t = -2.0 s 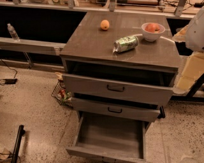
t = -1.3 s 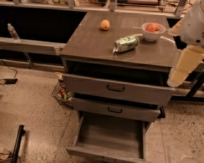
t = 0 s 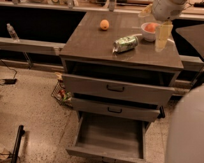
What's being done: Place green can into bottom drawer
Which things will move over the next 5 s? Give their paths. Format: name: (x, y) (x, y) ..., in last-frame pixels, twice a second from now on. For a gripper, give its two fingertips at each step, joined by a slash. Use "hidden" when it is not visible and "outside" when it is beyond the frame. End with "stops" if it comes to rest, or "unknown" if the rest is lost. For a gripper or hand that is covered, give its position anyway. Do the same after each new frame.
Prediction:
green soda can: (126, 44) (126, 44) (126, 44) (126, 44) (126, 44) (127, 45) (128, 46) (135, 44) (146, 37) (153, 38) (152, 60)
robot gripper with yellow fingers: (139, 15)/(159, 50) (129, 22)/(151, 53) (126, 23)/(147, 53) (124, 26)/(143, 54) (120, 31)/(138, 56) (119, 36)/(133, 56) (121, 40)/(129, 55) (127, 37)/(135, 53) (138, 28)/(145, 48) (146, 29)/(150, 51) (146, 51)/(150, 73)

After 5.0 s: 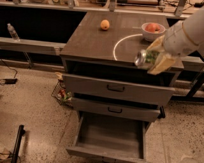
green soda can: (152, 60) (150, 73) (147, 86) (145, 97) (142, 103) (141, 114) (138, 124) (131, 133) (129, 136) (129, 135) (126, 137)
robot gripper with yellow fingers: (146, 51)/(150, 73) (144, 64)/(147, 85) (143, 77)/(144, 98) (142, 88)/(142, 108) (140, 95)/(139, 114) (139, 106)/(139, 124) (136, 117)/(137, 134) (129, 126)/(131, 142) (127, 129)/(129, 145) (127, 129)/(129, 144) (124, 130)/(125, 145)

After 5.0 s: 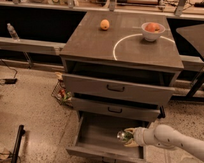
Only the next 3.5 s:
green soda can: (126, 137) (120, 137) (115, 137) (111, 138) (108, 138) (108, 141) (108, 145) (107, 148)
robot gripper with yellow fingers: (124, 130)/(125, 145) (119, 131)/(119, 145) (115, 131)/(115, 145) (111, 131)/(111, 144) (107, 132)/(108, 144) (113, 128)/(111, 145) (119, 124)/(114, 146) (124, 128)/(121, 138)

